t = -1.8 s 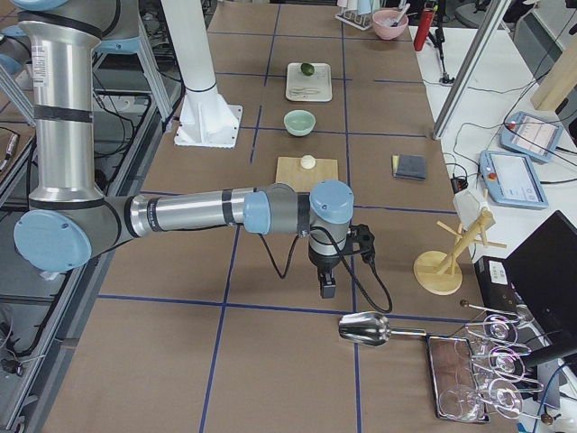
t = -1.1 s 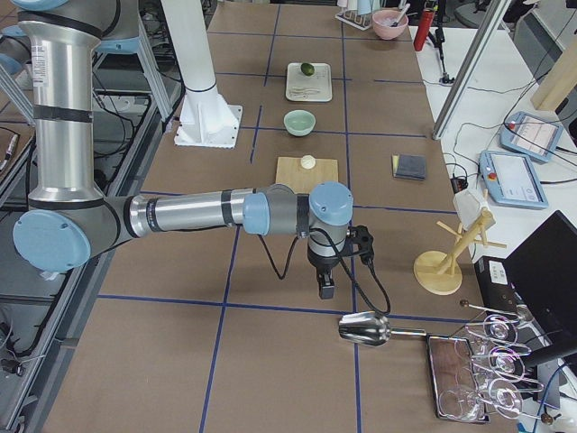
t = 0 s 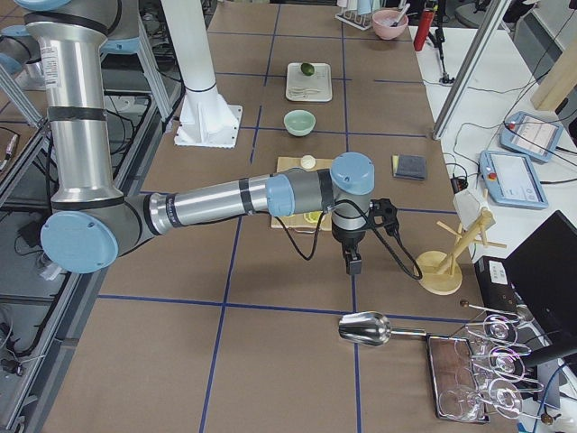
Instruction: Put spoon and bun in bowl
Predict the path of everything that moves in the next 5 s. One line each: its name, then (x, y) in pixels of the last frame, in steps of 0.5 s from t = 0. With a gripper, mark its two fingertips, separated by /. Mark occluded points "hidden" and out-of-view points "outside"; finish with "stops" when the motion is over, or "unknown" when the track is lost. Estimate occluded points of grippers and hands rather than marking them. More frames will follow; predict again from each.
white spoon: (304, 91) (304, 91) (304, 91) (304, 91) (304, 91) (304, 91) (304, 91) (304, 91) (303, 90) (304, 95) (305, 104)
robot's left gripper: outside (348, 5)/(340, 11) (336, 35)/(330, 42) (322, 57)/(320, 64) (312, 79)/(312, 84) (314, 85)/(314, 90) (311, 87)/(312, 92) (310, 89)/(310, 94) (310, 91)/(310, 92) (312, 92)/(312, 92) (315, 106)/(316, 106)

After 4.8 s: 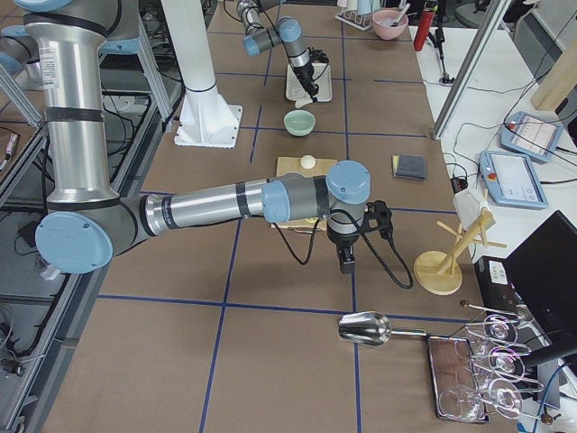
white spoon: (305, 102) (306, 108) (307, 115) (307, 118) (307, 118) hidden (307, 118) hidden hidden (307, 118) (307, 118)
robot's left gripper: (315, 100)/(315, 101) (313, 112)/(314, 113) (308, 103)/(313, 109) (322, 72)/(321, 82) (349, 24)/(342, 35) outside/(335, 2) outside stops
robot's right gripper: (338, 238)/(344, 268) (338, 237)/(344, 267) (339, 234)/(346, 264) (340, 212)/(353, 238) (342, 179)/(355, 203) (336, 135)/(343, 157) (322, 124)/(329, 143) (312, 135)/(318, 151) (305, 148)/(311, 162) (306, 157)/(311, 169) (307, 160)/(308, 162)

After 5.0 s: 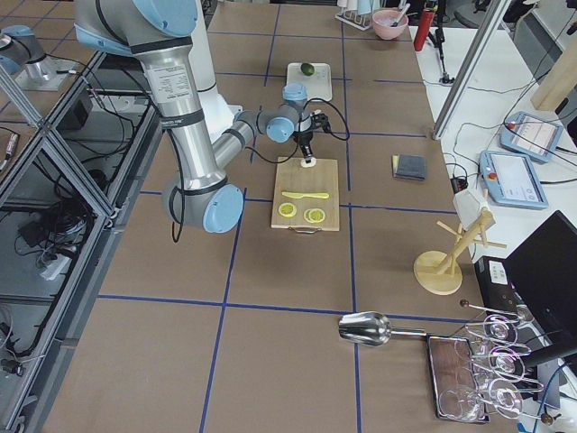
white round bun: (307, 161) (303, 148) (299, 135) (294, 121) hidden hidden hidden hidden (294, 121) stops
robot's right gripper: (307, 160)/(308, 163) (304, 127)/(304, 129) (294, 110)/(294, 115) (297, 103)/(299, 118) (322, 111)/(326, 126) (351, 152)/(364, 169) (347, 223)/(364, 246) (319, 268)/(327, 299) (313, 268)/(318, 300) stops

